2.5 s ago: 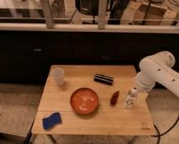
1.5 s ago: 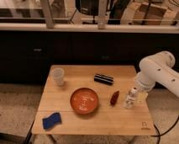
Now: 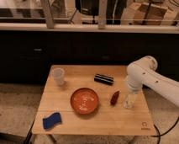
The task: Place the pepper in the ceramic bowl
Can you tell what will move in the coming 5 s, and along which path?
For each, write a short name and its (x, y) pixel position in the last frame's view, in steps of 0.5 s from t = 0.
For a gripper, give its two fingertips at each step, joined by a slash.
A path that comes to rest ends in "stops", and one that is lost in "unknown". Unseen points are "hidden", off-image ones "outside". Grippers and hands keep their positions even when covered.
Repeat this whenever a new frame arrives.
robot's right gripper: (129, 105)/(124, 86) (126, 107)/(121, 89) (126, 107)/(120, 89) (126, 107)/(119, 90) (125, 107)/(118, 90) (125, 107)/(118, 90) (124, 106)/(117, 90) (124, 107)/(117, 91) (125, 107)/(117, 91) (123, 105)/(116, 93) (125, 106)/(117, 91)

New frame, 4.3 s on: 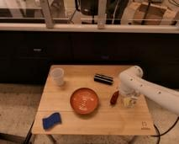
robot's right gripper: (124, 106)/(117, 92) (124, 106)/(116, 91) (121, 104)/(115, 93) (124, 105)/(116, 92) (117, 101)/(113, 94) (118, 99)/(116, 96) (111, 97)/(110, 96) (108, 96)/(107, 95) (104, 96)/(103, 94) (112, 99)/(105, 90) (113, 101)/(102, 87)

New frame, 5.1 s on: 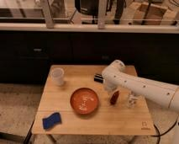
robot's right gripper: (112, 100)/(103, 87) (107, 97)/(103, 92) (114, 99)/(106, 88) (114, 100)/(104, 87) (108, 98)/(101, 90) (115, 101)/(105, 87) (115, 100)/(104, 86) (115, 99)/(107, 90) (119, 101)/(107, 87) (113, 99)/(106, 91) (117, 100)/(109, 90)

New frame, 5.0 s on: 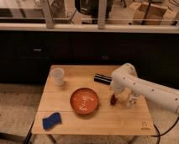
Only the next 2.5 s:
robot's right gripper: (117, 100)/(109, 90) (116, 99)/(109, 92) (109, 96)/(108, 95) (113, 98)/(109, 94) (103, 96)/(102, 95) (103, 96)/(101, 94)

